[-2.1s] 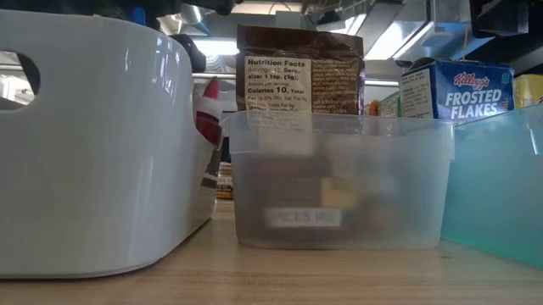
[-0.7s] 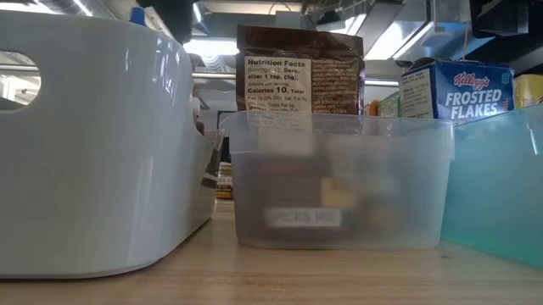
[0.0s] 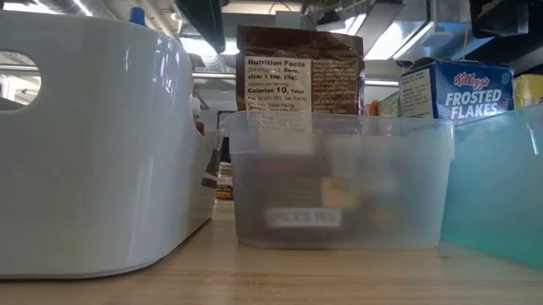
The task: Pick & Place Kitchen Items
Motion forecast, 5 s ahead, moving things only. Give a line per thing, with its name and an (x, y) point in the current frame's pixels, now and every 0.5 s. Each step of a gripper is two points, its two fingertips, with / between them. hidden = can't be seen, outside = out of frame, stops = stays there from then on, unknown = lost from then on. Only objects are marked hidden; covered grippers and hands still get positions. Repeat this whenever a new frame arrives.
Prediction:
robot's left gripper: (224, 52)/(215, 35) (236, 79)/(225, 68) (238, 124)/(228, 119) (242, 128)/(231, 124) (246, 127)/(237, 123) (247, 127)/(237, 123) (238, 148)/(225, 148) (240, 153)/(231, 151) (237, 165)/(230, 166) (238, 173)/(231, 174) (236, 176)/(228, 178)
robot's right gripper: outside/(480, 25) outside/(480, 31) outside/(486, 35) stops

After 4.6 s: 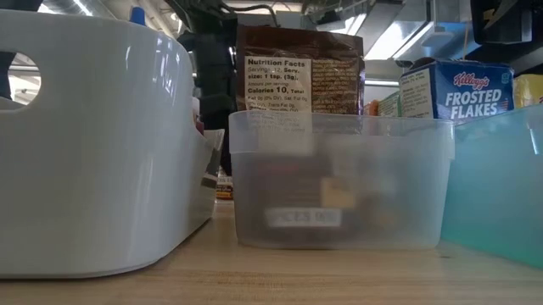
spice jar with orange label: (226, 180) (226, 180) (226, 180) (226, 179) (227, 171) (240, 134) (284, 90) (328, 47) (359, 62) (365, 99) hidden
robot's left gripper: (237, 174)/(230, 175) (235, 177)/(228, 179) (235, 178)/(229, 178) (234, 178)/(230, 178) (229, 177)/(224, 177) (235, 121)/(230, 119) (282, 13)/outside outside (367, 58)/(356, 37) (366, 104)/(355, 89) (366, 130)/(355, 120)

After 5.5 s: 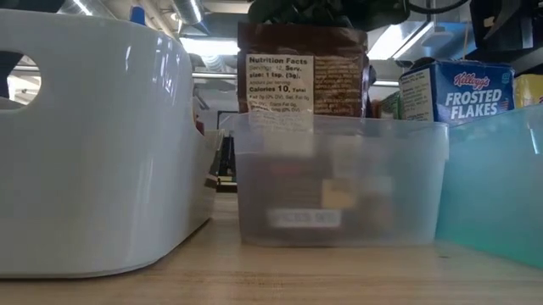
robot's left gripper: (368, 146)/(357, 137) (367, 117)/(359, 109) (315, 71)/(295, 51) (209, 50)/(189, 38) outside (150, 7)/(149, 7) (134, 18)/(133, 18) (123, 52)/(123, 52) (118, 59)/(118, 59) (112, 57)/(112, 57) (113, 57)/(112, 57)
robot's right gripper: outside/(485, 47) outside/(485, 48) outside/(484, 12) outside outside outside outside outside (516, 2)/(516, 2) (492, 31)/(492, 31) (467, 41)/(467, 41)

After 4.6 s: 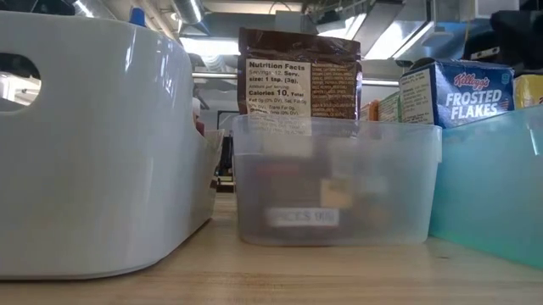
robot's right gripper: (494, 20)/(494, 20) (456, 51)/(455, 51) (449, 57)/(449, 57) stops

